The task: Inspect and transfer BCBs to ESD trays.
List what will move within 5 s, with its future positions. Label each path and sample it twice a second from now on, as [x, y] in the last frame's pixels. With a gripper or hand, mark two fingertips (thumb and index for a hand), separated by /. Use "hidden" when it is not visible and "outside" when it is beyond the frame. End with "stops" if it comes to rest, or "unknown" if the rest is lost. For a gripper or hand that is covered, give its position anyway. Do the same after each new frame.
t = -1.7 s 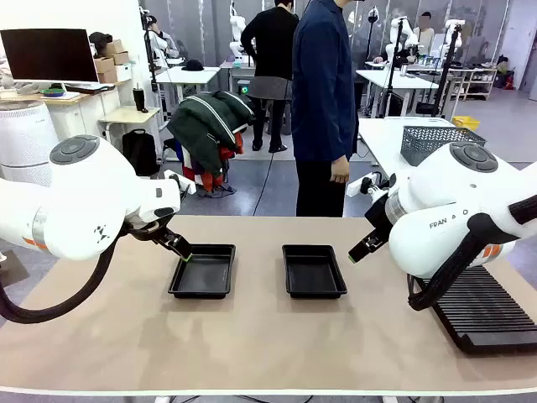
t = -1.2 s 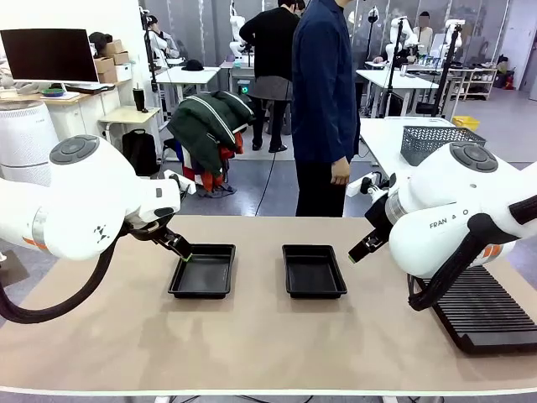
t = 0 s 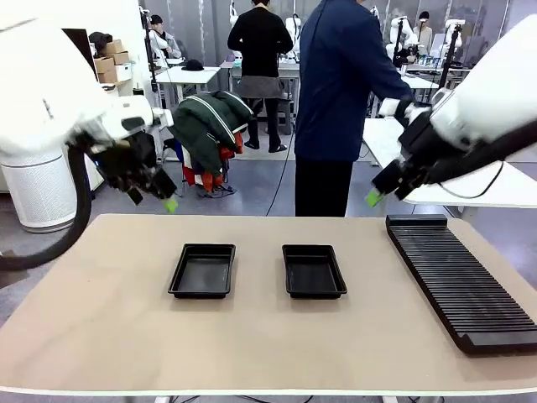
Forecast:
green circuit board: hidden hidden hidden [436, 96] [424, 87] [416, 83] [418, 82] [421, 84] [421, 83] [415, 90] [410, 94]
hand on the left: [426, 123]/[433, 126] [436, 137]/[444, 141] [443, 143]/[451, 146] [444, 104]/[453, 103] [428, 86]/[435, 85] [422, 79]/[428, 77] [398, 107]/[402, 108] [378, 129]/[381, 133] [382, 121]/[385, 125] [395, 107]/[398, 110] [408, 95]/[411, 98]
hand on the right: outside outside outside [373, 108]/[372, 117] [398, 90]/[402, 90] [412, 81]/[421, 74] [411, 83]/[426, 74] [411, 85]/[429, 76] [411, 85]/[429, 76] [409, 90]/[423, 86] [407, 91]/[416, 90]
robot's left gripper: [173, 210]/[142, 203] [161, 155]/[129, 159] [140, 119]/[106, 130] [127, 104]/[93, 119] [121, 99]/[86, 115] [119, 94]/[84, 110] [116, 85]/[80, 101] [119, 86]/[82, 102] [119, 86]/[82, 103] [106, 86]/[66, 105] [109, 82]/[69, 101]
robot's right gripper: [397, 197]/[370, 202] [450, 162]/[424, 152] [506, 141]/[483, 116] outside/[512, 106] outside/[516, 106] outside/[520, 96] outside/[525, 81] stops

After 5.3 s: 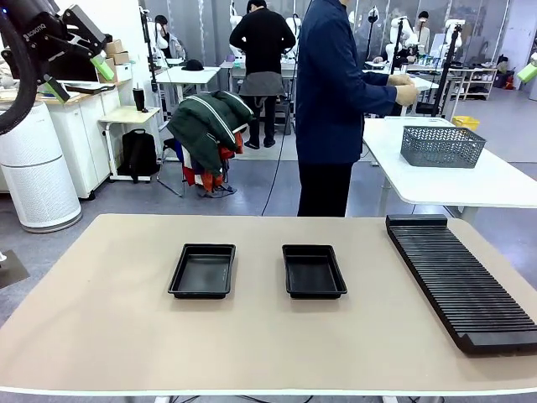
green circuit board: [411, 91] [413, 91] [417, 91] [422, 86] [427, 81] [426, 83] [426, 81] [424, 77] [417, 72] stops
hand on the left: [414, 90]/[417, 93] [416, 88]/[420, 92] [418, 86]/[422, 89] [420, 90]/[424, 93] [426, 84]/[430, 88] [426, 80]/[430, 87] [424, 79]/[427, 86] [423, 77]/[425, 82] [420, 71]/[424, 74] [405, 90]/[407, 94] [378, 134]/[373, 142]
hand on the right: [408, 86]/[414, 85] [409, 86]/[416, 85] [410, 86]/[417, 85] outside outside outside outside outside [413, 66]/[418, 65] [414, 69]/[420, 68] [423, 66]/[429, 67]

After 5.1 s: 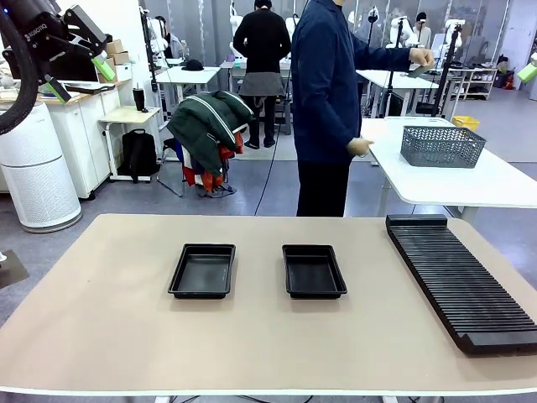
green circuit board: [420, 71] [420, 73] [425, 85] [433, 106] [449, 167] [451, 235] [449, 252] [449, 257] stops
hand on the left: [373, 143]/[367, 151] [352, 165]/[348, 171] [332, 174]/[329, 179] [300, 186]/[296, 190] [276, 192]/[272, 197] [278, 185]/[273, 191] [279, 183]/[274, 189] [273, 188]/[269, 193] [263, 198]/[260, 202] [288, 206]/[285, 210] [322, 191]/[319, 196]
hand on the right: [425, 65]/[431, 66] [424, 68]/[431, 69] [430, 80]/[437, 81] [438, 101]/[446, 102] [452, 161]/[460, 163] [461, 224]/[470, 228] [458, 243]/[466, 248] [428, 222]/[435, 227] [379, 181]/[385, 185] [382, 164]/[388, 167] [436, 133]/[443, 134]
robot's right gripper: outside/[524, 79] outside/[524, 79] outside/[524, 79] outside/[524, 79] outside/[524, 79] outside/[524, 79] outside/[524, 79] outside/[524, 79] outside/[524, 80] outside/[522, 128] [510, 187]/[505, 198]

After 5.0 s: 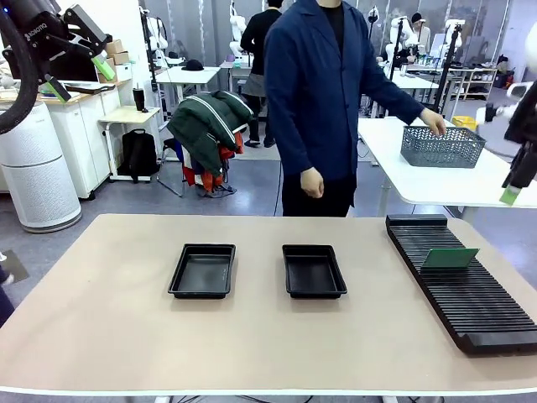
green circuit board: hidden hidden hidden [436, 134] [436, 92] [435, 81] [439, 85] [441, 91] [441, 91] [437, 101] [436, 99]
hand on the left: [322, 191]/[319, 196] [339, 176]/[336, 181] [356, 161]/[352, 166] [383, 152]/[380, 156] [429, 100]/[433, 102] [437, 82]/[441, 87] [446, 85]/[452, 83] [417, 117]/[415, 123] [419, 104]/[420, 108] [429, 100]/[431, 104] [436, 98]/[438, 102]
hand on the right: [436, 133]/[443, 134] [435, 139]/[443, 141] [435, 144]/[443, 147] [431, 131]/[443, 132] [424, 92]/[446, 89] [422, 78]/[438, 72] [426, 80]/[441, 71] [429, 92]/[449, 83] [429, 92]/[449, 83] [427, 97]/[436, 97] [421, 93]/[428, 92]
robot's right gripper: [510, 187]/[505, 198] [482, 208]/[493, 231] [468, 220]/[482, 244] [454, 234]/[468, 257] [449, 236]/[461, 260] [448, 235]/[460, 260] [446, 238]/[460, 260] [446, 242]/[457, 259] [448, 247]/[456, 260] [450, 251]/[455, 259] [453, 253]/[457, 260]

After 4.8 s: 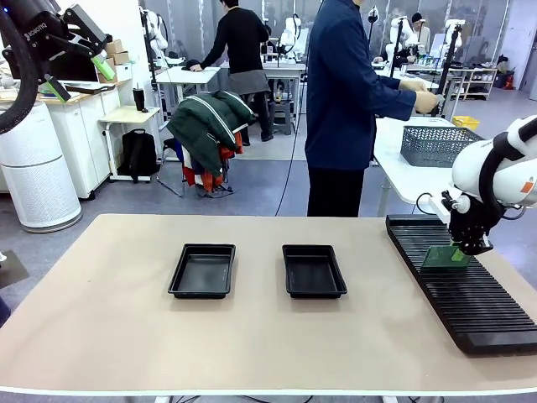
green circuit board: [449, 257] [449, 257] [449, 257] [449, 256] [449, 254] [451, 246] [468, 219] [476, 205] [498, 212] [525, 224] hidden
green circuit board: [436, 99] [435, 99] [436, 102] [441, 93] [443, 87] [441, 86] [436, 90] [406, 105] [418, 132] [443, 160] [452, 195]
hand on the left: [436, 98]/[438, 102] [435, 97]/[437, 102] [434, 102]/[437, 107] [437, 90]/[441, 102] [439, 86]/[441, 97] [439, 91]/[439, 96] [436, 88]/[436, 98] [404, 105]/[406, 113] [355, 133]/[355, 139] [305, 163]/[301, 168] [285, 175]/[280, 180]
hand on the right: [422, 92]/[429, 92] [420, 93]/[426, 92] outside outside outside [387, 122]/[383, 124] outside [400, 100]/[407, 102] [421, 123]/[428, 125] [446, 152]/[454, 155] [456, 188]/[464, 192]
robot's right gripper: [451, 252]/[456, 260] [455, 256]/[458, 260] [455, 257]/[458, 261] [456, 257]/[457, 259] [457, 256]/[458, 256] [460, 247]/[461, 247] [476, 221]/[476, 221] [487, 204]/[487, 204] [488, 203]/[488, 204] [508, 211]/[508, 212] outside

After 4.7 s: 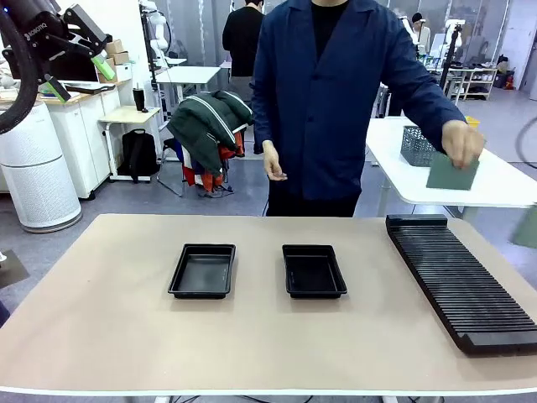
green circuit board: [535, 228] hidden hidden hidden hidden hidden hidden hidden [439, 206] [353, 216] [271, 231]
green circuit board: [453, 171] [452, 212] [451, 252] stops
hand on the left: [284, 175]/[279, 179] [285, 175]/[280, 180] [285, 176]/[281, 181] [287, 178]/[283, 183] [284, 178]/[280, 183] [278, 188]/[274, 193] [298, 196]/[294, 203] [348, 170]/[344, 177] [399, 135]/[397, 141] [428, 137]/[433, 142] outside
hand on the right: [456, 164]/[465, 167] [456, 204]/[464, 208] [455, 245]/[463, 249] [454, 244]/[462, 248] [448, 242]/[461, 254] [413, 172]/[420, 181] [367, 167]/[371, 172] outside outside outside outside
robot's right gripper: outside outside outside outside outside outside outside outside [451, 208]/[451, 207] [355, 217]/[355, 216] [270, 237]/[269, 237]

